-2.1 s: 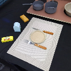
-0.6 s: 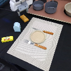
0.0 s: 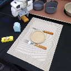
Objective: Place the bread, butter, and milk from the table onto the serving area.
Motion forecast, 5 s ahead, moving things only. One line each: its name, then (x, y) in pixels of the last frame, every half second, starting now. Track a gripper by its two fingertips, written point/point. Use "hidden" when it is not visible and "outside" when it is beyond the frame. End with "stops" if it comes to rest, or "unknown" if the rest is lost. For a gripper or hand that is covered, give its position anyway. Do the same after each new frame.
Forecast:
golden bread loaf: (24, 18) (24, 18) (24, 18) (26, 16) (28, 14) (30, 16) (32, 21) (36, 28) (38, 33) (39, 36) (38, 36)
gripper: (21, 18)/(27, 15) (21, 20)/(27, 17) (23, 20)/(27, 17) (24, 18)/(28, 15) (25, 15)/(30, 12) (27, 15)/(33, 12) (30, 21)/(35, 19) (33, 29)/(39, 27) (37, 35)/(43, 33) (38, 36)/(43, 34) (36, 33)/(45, 29)

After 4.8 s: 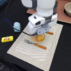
gripper: (38, 35)/(47, 31) (30, 30)/(40, 27) (21, 29)/(31, 27) (13, 31)/(24, 29) (12, 35)/(20, 28) (8, 36)/(14, 29) (5, 38)/(9, 30) (4, 41)/(8, 33) (5, 42)/(8, 34) (5, 42)/(8, 34) (5, 42)/(8, 36)

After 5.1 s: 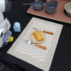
yellow butter box: (7, 39) (10, 38) (13, 36) (16, 36) (20, 42) (26, 49) hidden hidden (32, 52) stops
gripper: (6, 41)/(7, 37) (6, 40)/(7, 37) (9, 36)/(10, 33) (13, 36)/(14, 32) (18, 43)/(19, 39) (24, 51)/(25, 46) (29, 54)/(30, 49) (32, 55)/(34, 47) (33, 48)/(35, 36) (32, 37)/(33, 26) (31, 29)/(31, 19)

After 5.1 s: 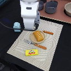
light blue milk carton: (17, 27) (17, 27) (17, 27) (17, 27) (17, 27) (17, 27) (17, 27) (19, 26) (24, 23) (31, 17) (38, 15)
gripper: (30, 28)/(31, 18) (28, 22)/(28, 14) (24, 22)/(24, 15) (19, 23)/(20, 16) (18, 25)/(19, 18) (17, 27)/(19, 20) (16, 29)/(18, 21) (16, 29)/(17, 24) (22, 22)/(23, 18) (30, 16)/(31, 12) (36, 14)/(37, 10)

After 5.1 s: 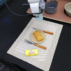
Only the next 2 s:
light blue milk carton: (39, 15) (43, 18) (46, 21) (45, 22) (45, 23)
gripper: (38, 15)/(38, 11) (43, 18)/(43, 14) (45, 21)/(45, 17) (44, 22)/(44, 18) (46, 20)/(45, 14)

